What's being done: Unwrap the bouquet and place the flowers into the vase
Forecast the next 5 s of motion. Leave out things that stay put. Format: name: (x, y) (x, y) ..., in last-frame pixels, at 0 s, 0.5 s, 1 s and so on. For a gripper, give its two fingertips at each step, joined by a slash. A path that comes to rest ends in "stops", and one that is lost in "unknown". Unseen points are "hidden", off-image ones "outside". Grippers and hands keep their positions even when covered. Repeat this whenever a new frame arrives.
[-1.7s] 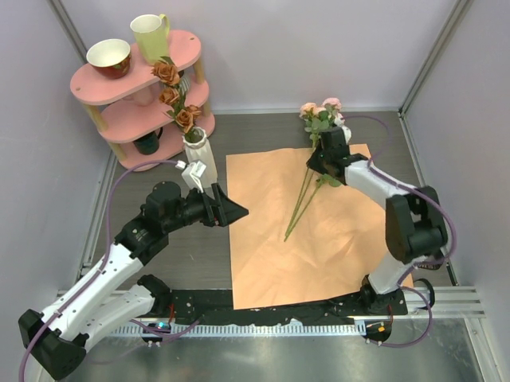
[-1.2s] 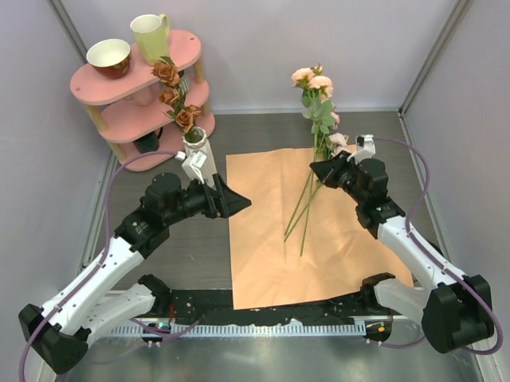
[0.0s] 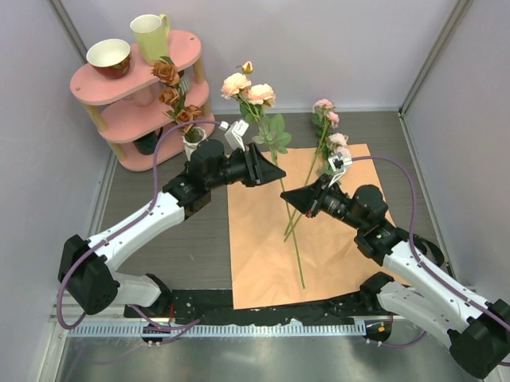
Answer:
peach rose stem: (263, 127) (255, 126) (200, 80) (144, 30) (148, 21) (154, 31) (168, 53) (182, 75) (201, 76) (218, 73) (227, 72)
robot's left gripper: (281, 173)/(285, 173) (279, 175)/(279, 175) (227, 140)/(228, 140) (171, 62)/(172, 62) (167, 55)/(168, 55) (179, 76)/(180, 76) (186, 115)/(189, 114) (161, 124)/(195, 119) (181, 184)/(208, 183) (213, 211)/(233, 208) (208, 211)/(228, 209)
robot's right gripper: (282, 194)/(283, 193) (281, 194)/(289, 190) (286, 192)/(299, 191) (288, 190)/(301, 188) (288, 191)/(302, 189) (290, 191)/(303, 189) (290, 191)/(303, 190) (289, 193)/(303, 192) (303, 194)/(314, 197) (313, 182)/(321, 185) (304, 182)/(310, 184)

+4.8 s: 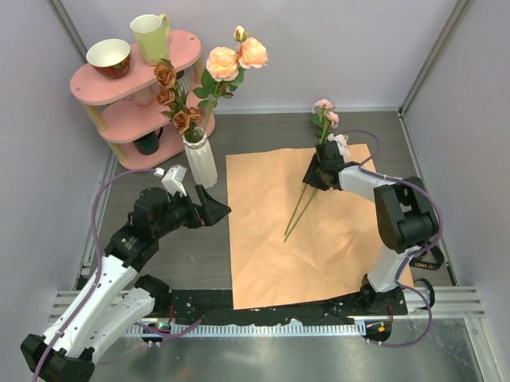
pink rose stem: (320, 143) (319, 140) (318, 136) (316, 134) (309, 139) (302, 143) (291, 164) (230, 106) (169, 52) (160, 43) (154, 38)
robot's left gripper: (210, 210)/(229, 208) (207, 212)/(227, 209) (216, 211)/(234, 207) (254, 213)/(267, 207) (296, 188)/(305, 185) (307, 183)/(307, 183) (289, 207)/(289, 207) (238, 187)/(238, 188) (190, 102)/(191, 102) (151, 50)/(153, 50) (155, 51)/(157, 51)
robot's right gripper: (304, 181)/(313, 185) (305, 179)/(306, 179) (313, 170)/(313, 170) (307, 198)/(307, 198) (300, 206)/(300, 206) (300, 210)/(301, 210) (312, 197)/(322, 198) (317, 192)/(329, 194) stops

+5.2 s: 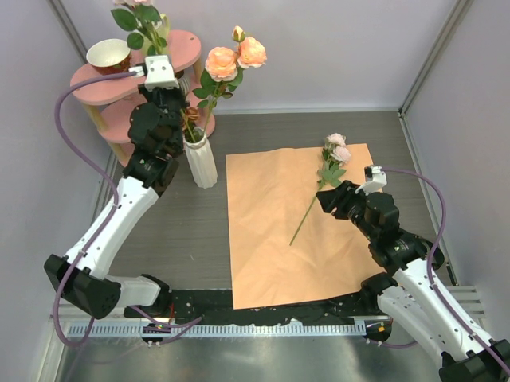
pink rose stem: (151, 36) (166, 59) (172, 76) (161, 82) (153, 83) stops
short pale pink rose stem: (330, 169) (330, 169) (330, 169) (330, 169) (330, 169) (330, 169) (332, 168) (315, 173) (308, 175) stops
robot's left gripper: (167, 69)/(169, 69) (176, 108)/(185, 106) (150, 131)/(183, 121) (176, 197)/(202, 194) (210, 216)/(230, 213) (211, 216)/(230, 213) (213, 218)/(231, 214) (227, 211)/(242, 207) (239, 211)/(252, 206) (234, 215)/(247, 211) (234, 216)/(247, 212)
robot's right gripper: (318, 193)/(329, 195) (318, 193)/(329, 195) (313, 198)/(325, 201) (316, 204)/(326, 209) (318, 189)/(326, 194) (317, 194)/(322, 197) (320, 191)/(320, 191) (312, 179)/(312, 179) (303, 194)/(309, 196) (302, 202)/(308, 204) (301, 204)/(306, 206)

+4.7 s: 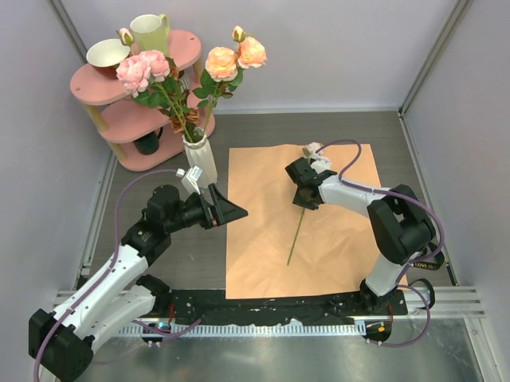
short pale pink rose stem: (310, 176) (310, 176) (310, 176) (313, 164) (286, 150) (264, 150) (253, 140) (222, 99) (185, 48) (176, 36) (182, 53)
robot's left gripper: (234, 216)/(247, 212) (233, 217)/(246, 212) (233, 217)/(246, 213) (235, 217)/(248, 211) (266, 209)/(276, 205) (275, 193)/(281, 192) (271, 186)/(271, 187) (205, 104)/(206, 104) (185, 79)/(186, 79) (177, 66)/(179, 66) (186, 87)/(187, 87)
robot's right gripper: (301, 203)/(307, 205) (303, 204)/(308, 205) (304, 206)/(307, 207) (308, 196)/(308, 196) (286, 195)/(286, 195) (274, 207)/(274, 207) (276, 207)/(288, 199) (301, 191)/(320, 189) (303, 193)/(323, 191) stops

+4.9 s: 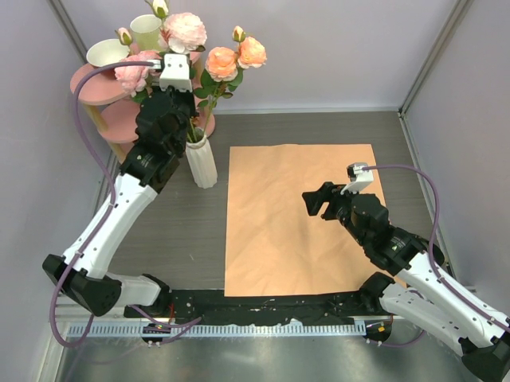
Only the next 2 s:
pink rose stem: (152, 83) (151, 87) (146, 86) (139, 83) (134, 81)
short pale pink rose stem: (181, 49) (191, 86) (193, 96) (193, 100) (193, 103)
robot's left gripper: (184, 83)/(185, 83) (194, 120)/(198, 120) (176, 124)/(209, 123) (174, 146)/(205, 145) (181, 184)/(206, 187)
robot's right gripper: (304, 194)/(324, 193) (303, 194)/(323, 193) (300, 196)/(319, 196) (297, 199)/(317, 199) (324, 195)/(347, 198)

